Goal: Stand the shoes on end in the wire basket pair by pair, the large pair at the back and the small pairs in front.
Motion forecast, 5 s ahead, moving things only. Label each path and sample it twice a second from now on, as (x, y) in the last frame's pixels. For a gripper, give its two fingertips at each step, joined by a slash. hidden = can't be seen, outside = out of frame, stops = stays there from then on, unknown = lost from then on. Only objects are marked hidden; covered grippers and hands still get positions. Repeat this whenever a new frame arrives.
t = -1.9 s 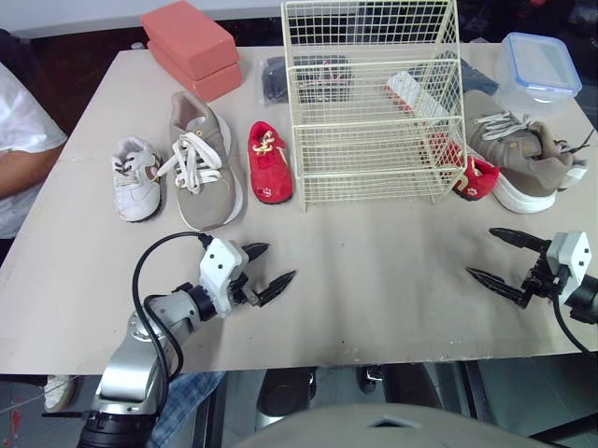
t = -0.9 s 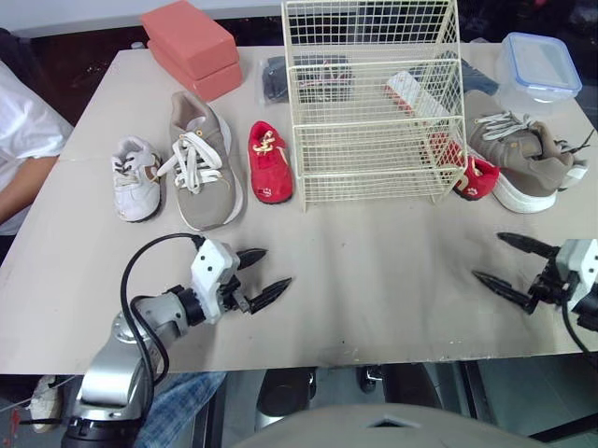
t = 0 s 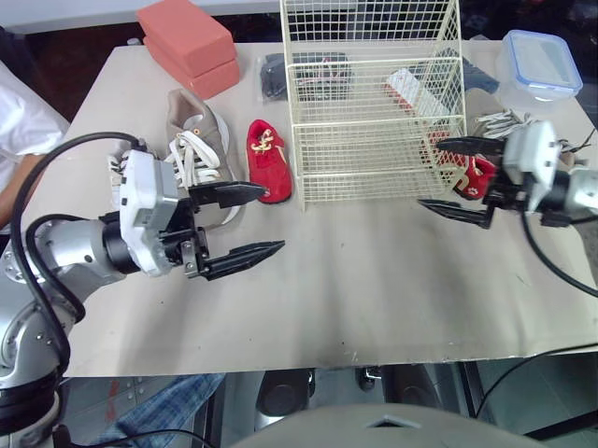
large taupe sneaker: (516, 149) (516, 149) (516, 149) (516, 149) (516, 149) (516, 149) (516, 149) (516, 149) (538, 112) (495, 85) (410, 99)
left gripper: (267, 189)/(285, 243) (250, 187)/(277, 234) (241, 183)/(272, 226) (241, 179)/(271, 223) (250, 171)/(279, 217) (281, 151)/(306, 202) (307, 137)/(329, 191) (317, 137)/(335, 195) (328, 141)/(341, 200) (315, 127)/(325, 189) (297, 115)/(306, 180)
right gripper: (435, 145)/(417, 201) (402, 156)/(395, 183) (383, 164)/(382, 174) (384, 159)/(382, 182) (427, 143)/(413, 187) (530, 146)/(494, 176) (581, 168)/(537, 172) (564, 168)/(540, 168) outside outside (509, 95)/(499, 116)

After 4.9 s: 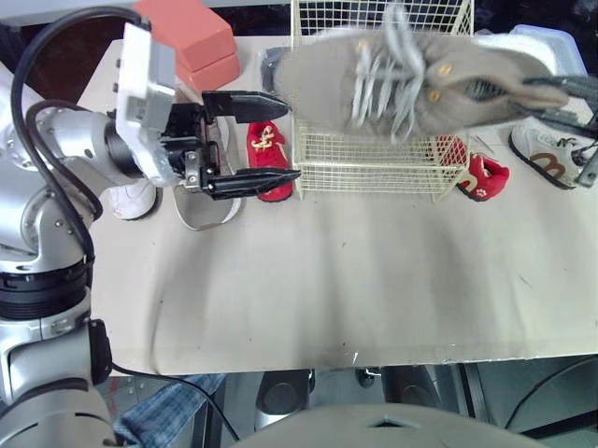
large taupe sneaker: (417, 82) (382, 165) (360, 201) (351, 219) (367, 207) (397, 178) (425, 121) (425, 118) (428, 119) (442, 73) (458, 7)
left gripper: (291, 108)/(302, 174) (324, 143)/(325, 204) (347, 176)/(344, 232) (336, 189)/(334, 207) (344, 180)/(346, 195) (363, 160)/(368, 173) (380, 122)/(388, 135) (381, 119)/(390, 134) (378, 121)/(386, 143) (349, 104)/(380, 157) (302, 64)/(342, 111)
right gripper: (523, 81)/(512, 105) (454, 152)/(447, 162) (425, 189)/(415, 178) (422, 193)/(407, 180) (461, 154)/(451, 199) (492, 134)/(474, 201) (474, 120)/(437, 151) (480, 103)/(437, 103) (474, 99)/(460, 99) (514, 9)/(501, 11) outside

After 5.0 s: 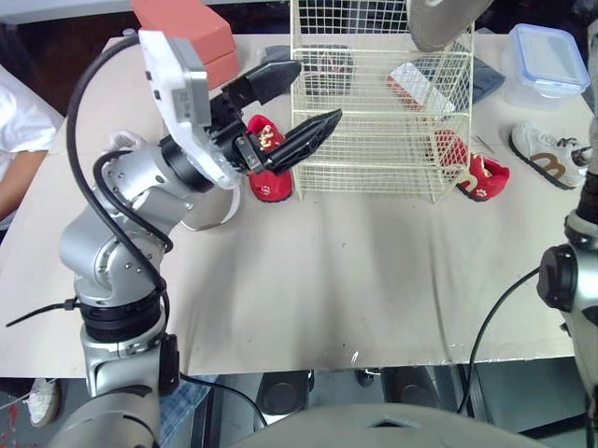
large taupe sneaker: (458, 7) (448, 9) (440, 13) (436, 33) (430, 51) (423, 58) stops
left gripper: (302, 64)/(342, 111) (283, 49)/(328, 92) (268, 38)/(318, 78) (270, 41)/(320, 81) (273, 46)/(322, 86) (263, 56)/(310, 91) (207, 71)/(249, 91) (137, 105)/(174, 101) (166, 133)/(182, 125) (172, 146)/(185, 142) (168, 149)/(176, 145)
right gripper: outside outside outside outside (489, 14)/(473, 16) (498, 34)/(452, 45) (466, 79)/(420, 121) (402, 152)/(372, 203) (395, 160)/(364, 209) (395, 167)/(365, 217) (394, 167)/(365, 219)

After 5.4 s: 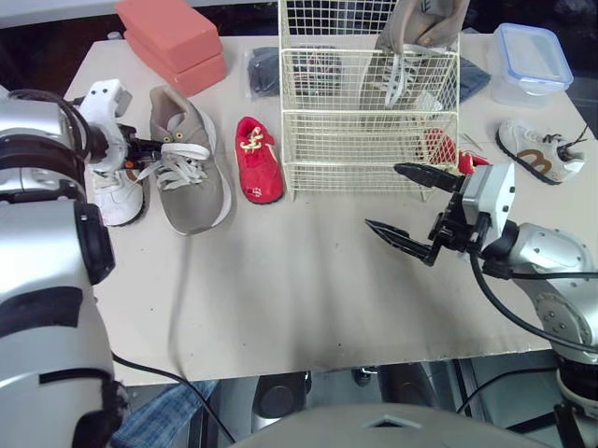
large taupe sneaker: (189, 162) (156, 126) (159, 60) (219, 12) (287, 3) (348, 4) (345, 20) (343, 37) (340, 53) stops
left gripper: (164, 151)/(168, 147) (125, 119)/(128, 114) (113, 46)/(117, 41) outside outside outside outside outside (301, 28)/(337, 24) (315, 49)/(353, 80) (344, 125)/(362, 174)
right gripper: (393, 166)/(364, 220) (393, 152)/(363, 207) (398, 137)/(365, 192) (422, 114)/(380, 166) (464, 88)/(409, 134) (510, 63)/(440, 103) (511, 64)/(440, 103) (511, 65)/(441, 103) (512, 65)/(441, 103) (528, 129)/(474, 152) (517, 160)/(482, 172)

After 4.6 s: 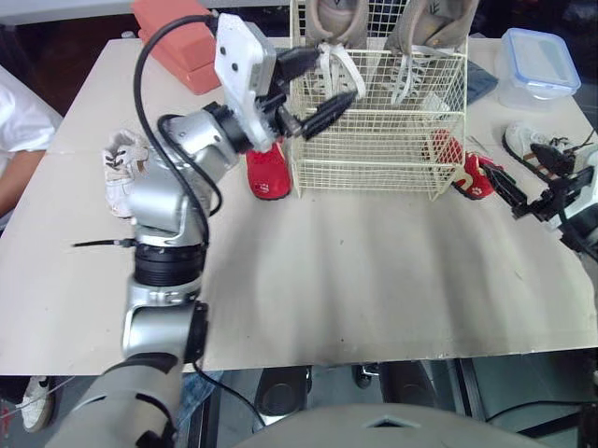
small red shoe: (471, 165) (471, 165) (496, 156) (511, 132) (478, 85) (413, 175) (374, 212) (371, 212) (393, 181) (397, 172) (404, 132)
left gripper: (320, 52)/(358, 91) (350, 144)/(363, 194) (355, 146)/(368, 197) (356, 147)/(368, 197) (344, 148)/(350, 196) (343, 168)/(346, 215) (356, 190)/(356, 227) (358, 199)/(360, 220) (373, 178)/(380, 192) (376, 170)/(386, 183) (367, 152)/(387, 188)
right gripper: (532, 146)/(481, 164) (513, 163)/(482, 175) (534, 159)/(517, 166) (552, 142)/(545, 147) (538, 103)/(530, 114) (456, 177)/(455, 187) (406, 207)/(408, 216) (400, 174)/(408, 221) (434, 165)/(409, 204) (426, 164)/(414, 174) (431, 133)/(424, 137)

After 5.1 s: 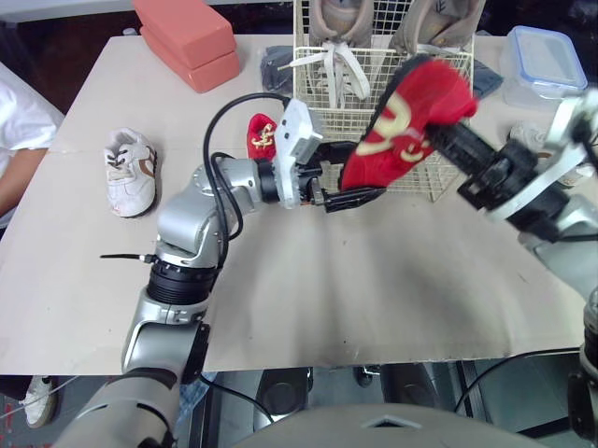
small red shoe: (406, 122) (427, 104) (444, 90) (443, 95) (443, 100) stops
small red shoe: (269, 161) (269, 161) (269, 161) (269, 161) (269, 161) (268, 160) (265, 160) (247, 140) (206, 90) (264, 40) (307, 35)
left gripper: (364, 147)/(387, 189) (336, 118)/(367, 160) (308, 95)/(344, 135) (278, 101)/(314, 130) (248, 107)/(283, 125) (234, 119)/(263, 127) (246, 139)/(259, 140) (234, 134)/(238, 129) (190, 90)/(192, 82) (226, 26)/(234, 23) (266, 6)/(281, 3)
right gripper: (434, 125)/(426, 130) (452, 100)/(445, 104) (465, 83)/(457, 90) (459, 103)/(442, 121) (453, 123)/(427, 152) (441, 143)/(410, 179) (420, 162)/(390, 200) (408, 167)/(377, 207) (408, 151)/(377, 193) (442, 115)/(402, 156) (460, 104)/(417, 142)

